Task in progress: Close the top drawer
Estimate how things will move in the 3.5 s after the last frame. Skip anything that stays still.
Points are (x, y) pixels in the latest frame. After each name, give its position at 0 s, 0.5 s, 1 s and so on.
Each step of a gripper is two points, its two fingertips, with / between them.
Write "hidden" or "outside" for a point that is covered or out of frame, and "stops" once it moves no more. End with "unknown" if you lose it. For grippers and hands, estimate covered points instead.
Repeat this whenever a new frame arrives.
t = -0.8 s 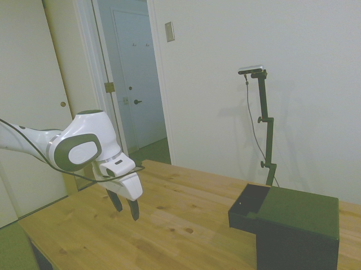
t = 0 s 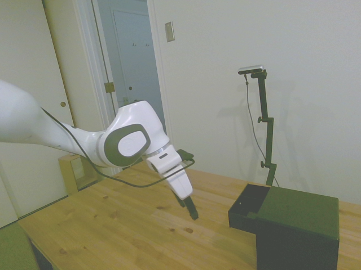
black top drawer: (252, 209) (252, 209) (252, 209) (252, 209) (255, 210) (263, 212) (273, 215) (274, 215)
gripper: (195, 215)/(185, 204) (224, 222)/(217, 207) (221, 215)/(215, 204) (225, 212)/(223, 207) (233, 211)/(233, 210) (243, 216)/(243, 216) (252, 220)/(252, 220) (249, 217)/(249, 217)

